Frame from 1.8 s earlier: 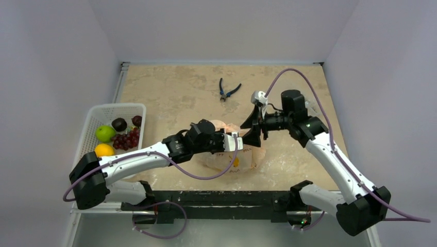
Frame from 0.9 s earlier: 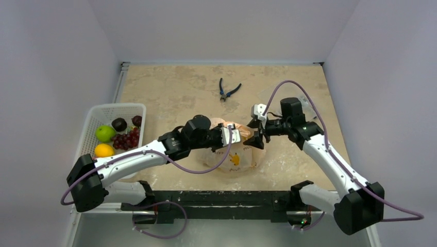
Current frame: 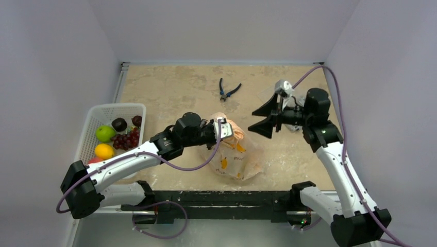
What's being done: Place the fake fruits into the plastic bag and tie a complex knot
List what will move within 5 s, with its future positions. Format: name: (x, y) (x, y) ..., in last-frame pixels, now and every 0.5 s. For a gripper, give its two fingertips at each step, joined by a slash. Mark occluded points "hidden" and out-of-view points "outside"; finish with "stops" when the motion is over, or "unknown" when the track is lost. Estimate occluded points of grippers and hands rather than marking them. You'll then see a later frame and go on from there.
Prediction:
robot's right gripper: (248, 127)/(252, 114) (246, 129)/(246, 127) (238, 139)/(238, 134) (237, 142)/(236, 136) (237, 140)/(237, 138) (230, 141)/(230, 139) (240, 126)/(239, 121) (227, 131)/(227, 130) (226, 138)/(226, 136) (228, 145)/(226, 143) (227, 143)/(225, 141)

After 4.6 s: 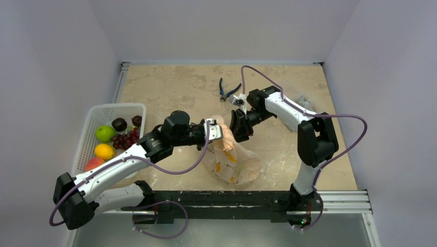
translucent orange plastic bag: (231, 155) (231, 155) (230, 155) (230, 156) (229, 157) (229, 158) (229, 158) (226, 161) stops
robot's left gripper: (221, 136)/(221, 137) (222, 136)/(222, 136) (221, 136)/(221, 137) (221, 136)/(221, 136) (222, 141)/(222, 142) (220, 144)/(220, 145) (220, 143)/(220, 144) (219, 139)/(219, 140) (216, 141)/(216, 142) (216, 147)/(216, 148) (217, 147)/(217, 147)
robot's right gripper: (227, 144)/(225, 141) (227, 142)/(225, 141) (233, 129)/(234, 126) (226, 139)/(226, 137) (223, 142)/(222, 139) (222, 143)/(222, 140) (225, 150)/(224, 148) (220, 150)/(219, 147) stops

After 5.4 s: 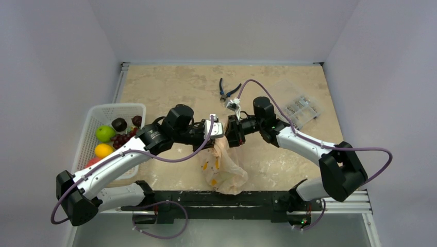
translucent orange plastic bag: (225, 162) (225, 161) (225, 161) (225, 160) (225, 159) (225, 158) (226, 159) (227, 158) (227, 154) (229, 148) (229, 146)
robot's left gripper: (218, 145)/(218, 146) (208, 138)/(210, 149) (210, 146)/(212, 164) (215, 145)/(220, 160) (215, 142)/(221, 157) (218, 148)/(219, 150) (209, 148)/(209, 149) (204, 147)/(205, 148) (202, 142)/(202, 143) (201, 134)/(202, 134) (197, 136)/(198, 137)
robot's right gripper: (217, 147)/(217, 146) (217, 147)/(217, 146) (218, 146)/(218, 146) (218, 145)/(218, 144) (218, 144)/(218, 143) (219, 145)/(219, 144) (229, 139)/(229, 138) (239, 139)/(239, 139) (253, 138)/(253, 137) (257, 123)/(257, 122) (264, 134)/(264, 133)

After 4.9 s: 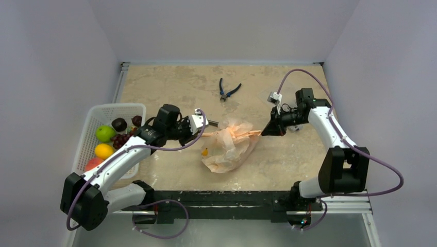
robot's left gripper: (198, 135)/(198, 136) (197, 129)/(200, 140) (197, 129)/(198, 146) (206, 131)/(204, 145) (212, 134)/(210, 142) (202, 128)/(202, 129) (186, 129)/(186, 130) (194, 131)/(194, 132) (195, 132)/(195, 135) (195, 131)/(196, 140) (195, 134)/(195, 134)
robot's right gripper: (263, 133)/(263, 133) (261, 143)/(263, 134) (259, 144)/(261, 130) (257, 139)/(257, 133) (256, 137)/(256, 136) (264, 130)/(264, 129) (284, 136)/(284, 136) (268, 141)/(274, 125) (257, 146)/(261, 132) (256, 143)/(260, 132) (256, 138)/(257, 137)

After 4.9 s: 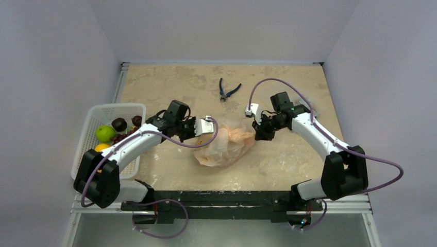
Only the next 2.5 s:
translucent orange plastic bag: (223, 144) (226, 141) (227, 137) (226, 129) stops
robot's left gripper: (195, 134)/(195, 135) (195, 131)/(195, 131) (196, 131)/(196, 132) (198, 112)/(198, 113) (192, 121)/(198, 136) (179, 99)/(191, 115)
robot's right gripper: (256, 139)/(256, 138) (262, 131)/(263, 130) (264, 132)/(264, 131) (267, 116)/(268, 116) (270, 134)/(276, 126) (266, 110)/(281, 97)

